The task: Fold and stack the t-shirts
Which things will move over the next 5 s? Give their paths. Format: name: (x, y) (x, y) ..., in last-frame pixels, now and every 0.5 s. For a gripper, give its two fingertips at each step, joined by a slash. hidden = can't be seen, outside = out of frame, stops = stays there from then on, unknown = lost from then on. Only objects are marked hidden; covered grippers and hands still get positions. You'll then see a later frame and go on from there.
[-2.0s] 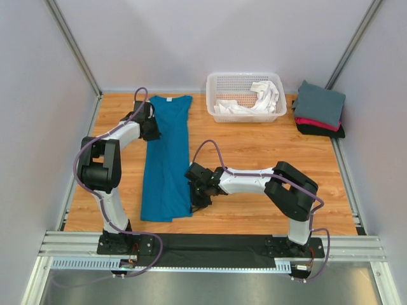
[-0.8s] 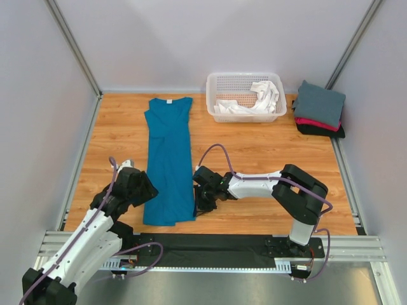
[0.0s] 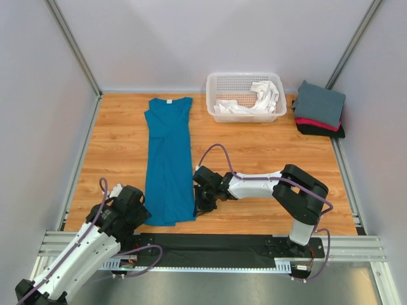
teal t-shirt: (169, 162) (170, 160) (170, 155) (169, 141) (170, 139) stops
robot's left gripper: (143, 221)/(150, 215) (144, 221)/(144, 221) (143, 201)/(143, 201) (143, 172)/(143, 172) (145, 155)/(145, 155) (147, 155)/(147, 155) (147, 149)/(147, 149) (147, 149)/(147, 149) (147, 145)/(147, 145) (148, 149)/(148, 149) (144, 144)/(155, 139)
robot's right gripper: (195, 215)/(195, 215) (195, 215)/(195, 215) (195, 208)/(195, 208) (189, 164)/(189, 164) (191, 150)/(191, 150) (191, 150)/(191, 150) (191, 143)/(191, 143) (192, 143)/(192, 143) (190, 139)/(190, 139) (191, 140)/(191, 140) (188, 136)/(194, 138)

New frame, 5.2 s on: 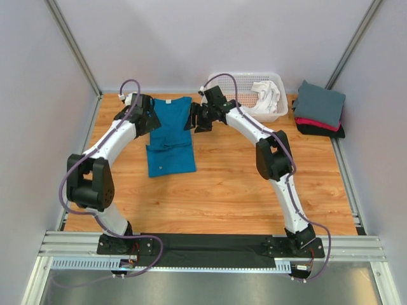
robot's left gripper: (139, 134)/(155, 126) (159, 155)/(174, 143) (163, 154)/(174, 139) (166, 140)/(177, 125) (159, 130)/(172, 117) (151, 149)/(163, 144) (156, 169)/(165, 166) (157, 168)/(163, 166) (160, 168)/(160, 168) (155, 167)/(162, 166) (159, 167)/(166, 165)
robot's right gripper: (186, 129)/(195, 131) (184, 110)/(201, 111) (225, 111)/(245, 115) (232, 111)/(252, 117) (233, 113)/(253, 119) (235, 125)/(255, 131) (236, 128)/(256, 134) stops

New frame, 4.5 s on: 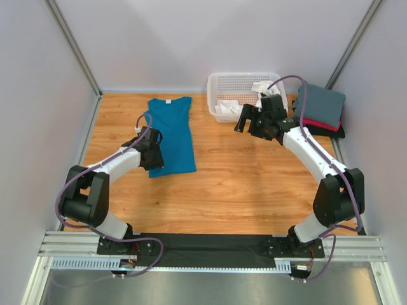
robot's left gripper: (155, 167)/(162, 165) (159, 167)/(165, 165) (159, 167)/(163, 166) (161, 167)/(161, 167) (158, 163)/(162, 162) (160, 164)/(166, 163) (159, 167)/(163, 166) (160, 166)/(160, 166) (160, 160)/(160, 160) (157, 163)/(164, 161) (159, 167)/(164, 166)
robot's right gripper: (236, 129)/(256, 134) (236, 130)/(256, 135) (236, 131)/(256, 136) (236, 131)/(256, 136) (236, 131)/(255, 137) (235, 132)/(255, 138) (235, 132)/(255, 138) (235, 132)/(254, 138) (235, 132)/(254, 138) (228, 136)/(248, 140) (219, 143)/(238, 146)

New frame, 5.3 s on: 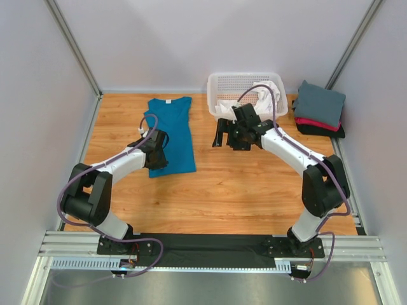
teal t-shirt: (170, 137) (170, 137) (170, 137) (170, 137) (170, 137) (170, 137) (169, 138) (180, 151) (188, 165) (192, 178) (193, 177)
robot's left gripper: (161, 167)/(163, 166) (162, 166)/(162, 166) (160, 162)/(160, 162) (156, 161)/(159, 160) (147, 177)/(155, 172) (145, 177)/(153, 172) (150, 176)/(151, 176) (157, 185)/(157, 185) (162, 204)/(162, 204) (161, 220)/(161, 220) (158, 201)/(158, 201)
robot's right gripper: (214, 146)/(233, 149) (197, 148)/(216, 149) (188, 159)/(207, 159) (185, 164)/(202, 163) (190, 169)/(200, 169) (192, 171)/(197, 171) (195, 171)/(195, 171) (202, 181)/(202, 181) (219, 207)/(219, 207) (223, 220)/(223, 220) (223, 205)/(223, 205)

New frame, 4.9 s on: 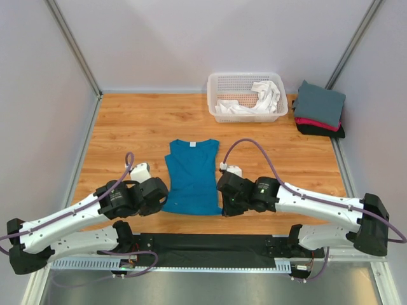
teal t-shirt: (193, 178) (193, 173) (193, 168) (192, 165) (192, 164) (192, 163) (193, 161) (195, 158) stops
robot's left gripper: (160, 206)/(160, 206) (157, 185)/(157, 185) (158, 169)/(158, 169) (158, 165)/(158, 165) (160, 160)/(160, 160) (160, 156)/(160, 156) (161, 147)/(161, 147) (154, 151)/(164, 147) (161, 148)/(175, 143) (170, 168)/(181, 165) (179, 166)/(181, 166)
robot's right gripper: (224, 213)/(224, 213) (225, 184)/(225, 184) (225, 164)/(225, 164) (222, 156)/(222, 156) (219, 147)/(219, 147) (217, 142)/(217, 142) (218, 140)/(218, 140) (219, 136)/(220, 136) (213, 132)/(224, 132) (214, 152)/(223, 151) (214, 153)/(221, 153)

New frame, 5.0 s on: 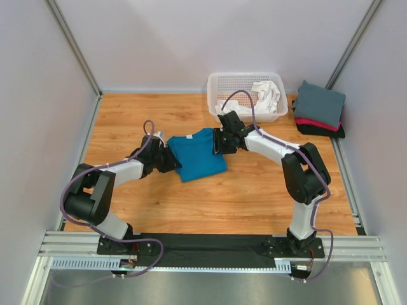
teal t-shirt: (197, 155) (196, 158) (192, 162) (188, 166) (188, 166) (187, 166) (215, 161) (266, 145) (283, 127) (297, 117) (309, 108)
robot's left gripper: (179, 167)/(181, 165) (179, 166)/(179, 166) (173, 174)/(173, 174) (151, 172)/(167, 166) (143, 167)/(160, 162) (141, 170)/(158, 164) (138, 167)/(155, 162) (136, 160)/(154, 156) (137, 160)/(155, 157) (141, 143)/(158, 139) (144, 127)/(162, 122)
robot's right gripper: (214, 153)/(221, 153) (216, 159)/(221, 159) (210, 172)/(214, 173) (204, 168)/(221, 169) (203, 166)/(217, 167) (201, 163)/(203, 164) (226, 157)/(226, 157) (281, 136)/(281, 136) (293, 109)/(293, 109) (306, 92)/(307, 92) (323, 89)/(324, 89)

